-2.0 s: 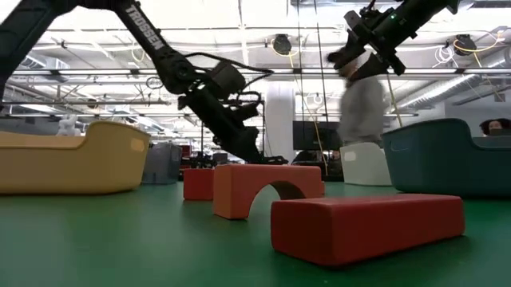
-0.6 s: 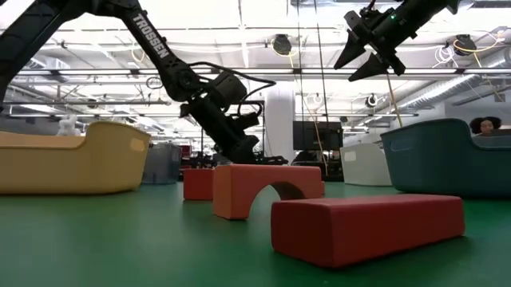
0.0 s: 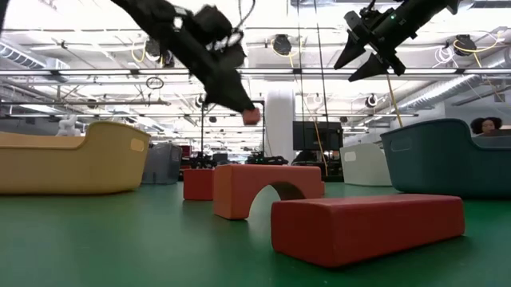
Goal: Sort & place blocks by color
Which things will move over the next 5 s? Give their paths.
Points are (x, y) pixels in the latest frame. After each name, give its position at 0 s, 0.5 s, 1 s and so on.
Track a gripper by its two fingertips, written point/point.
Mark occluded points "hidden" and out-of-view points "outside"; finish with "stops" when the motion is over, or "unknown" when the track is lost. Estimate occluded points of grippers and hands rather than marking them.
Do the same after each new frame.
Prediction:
orange cylinder block: (251, 116) (161, 122) (254, 190) (263, 189) (263, 189) (264, 189) (265, 177) (266, 165) (230, 144) (140, 111) (65, 136)
robot's left gripper: (248, 111)/(251, 108) (164, 89)/(166, 83) (123, 77)/(124, 75) (201, 66)/(208, 56) (266, 98)/(272, 86) (268, 154)/(275, 154) (262, 175)/(269, 177) (261, 181)/(265, 182) (249, 127)/(255, 122) (138, 97)/(142, 95) (63, 144)/(68, 146)

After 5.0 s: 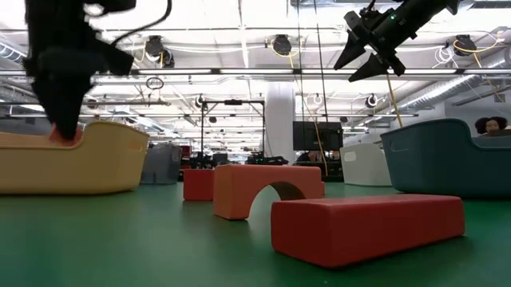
blue block: hidden hidden hidden hidden hidden hidden hidden hidden hidden (177, 75) (223, 87)
robot's left gripper: (65, 138)/(69, 141) (76, 153)/(91, 152) (63, 98)/(83, 68) outside outside outside outside outside outside (193, 86)/(204, 61) (226, 93)/(233, 84)

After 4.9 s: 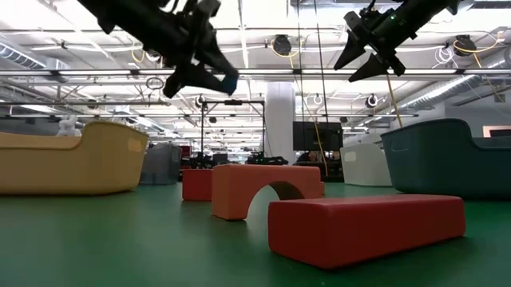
blue block: (228, 83) (192, 116) hidden hidden hidden hidden hidden hidden hidden hidden hidden
robot's left gripper: (230, 88)/(236, 78) (193, 119)/(199, 117) (144, 140)/(152, 142) (128, 151)/(139, 153) (155, 130)/(168, 127) (185, 86)/(194, 76) (205, 38)/(211, 17) outside outside outside outside
robot's right gripper: (334, 73)/(347, 83) (334, 73)/(347, 83) (334, 73)/(347, 83) (334, 73)/(347, 83) (334, 73)/(347, 83) (334, 73)/(347, 83) (332, 69)/(344, 80) (322, 49)/(334, 66) (334, 24)/(340, 54) outside outside

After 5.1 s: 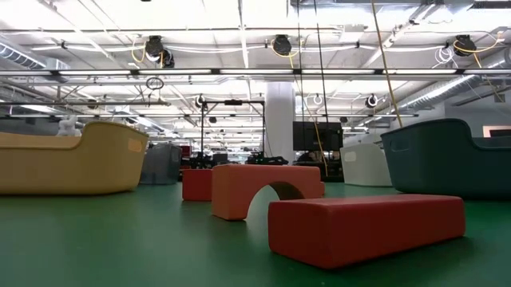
robot's left gripper: outside outside outside outside outside outside outside outside (179, 22)/outside stops

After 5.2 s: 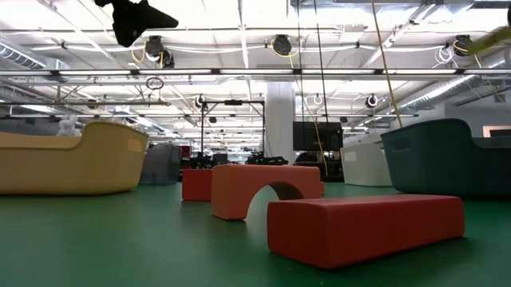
natural wooden block: hidden (473, 35) (395, 82) (406, 119) hidden hidden hidden hidden hidden hidden hidden
robot's left gripper: (178, 23)/outside (189, 1)/outside outside outside outside (195, 17)/outside (203, 47)/(210, 23) (205, 105)/(220, 77) (214, 102)/(230, 71) (202, 157)/(227, 134) (204, 145)/(230, 123)
robot's right gripper: outside (449, 30)/(458, 52) (383, 83)/(391, 90) (399, 128)/(408, 131) (387, 148)/(400, 153) (355, 105)/(371, 115) (337, 34)/(346, 55) (327, 38)/(336, 60) (323, 38)/(330, 64) (325, 24)/(330, 54) (326, 23)/(331, 53)

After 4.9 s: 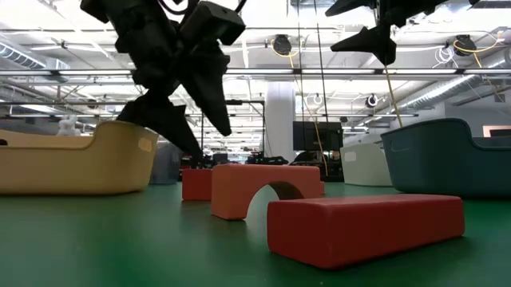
robot's left gripper: (200, 155)/(226, 134) (193, 137)/(218, 122) (195, 158)/(223, 149) (186, 157)/(215, 147) (198, 154)/(225, 146) (194, 176)/(217, 174) (208, 176)/(208, 176) (205, 176)/(211, 175) (204, 150)/(226, 143) (190, 165)/(212, 164) (184, 176)/(208, 176)
robot's right gripper: (326, 23)/(331, 53) (325, 23)/(330, 53) (324, 26)/(331, 54) (324, 26)/(331, 54) (324, 26)/(331, 54) (325, 28)/(331, 56) (330, 51)/(337, 77) (331, 55)/(338, 80) stops

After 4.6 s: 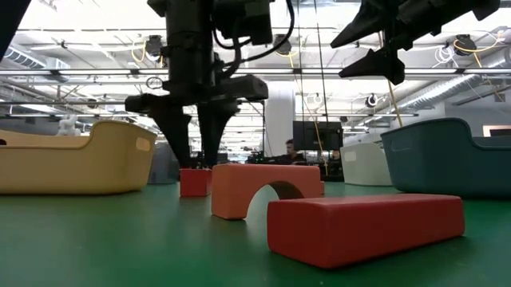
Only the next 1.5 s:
small red block: (196, 183) (193, 180) (190, 177) (187, 175)
robot's left gripper: (187, 166)/(209, 165) (182, 185)/(206, 185) (182, 199)/(203, 201) (177, 184)/(191, 186)

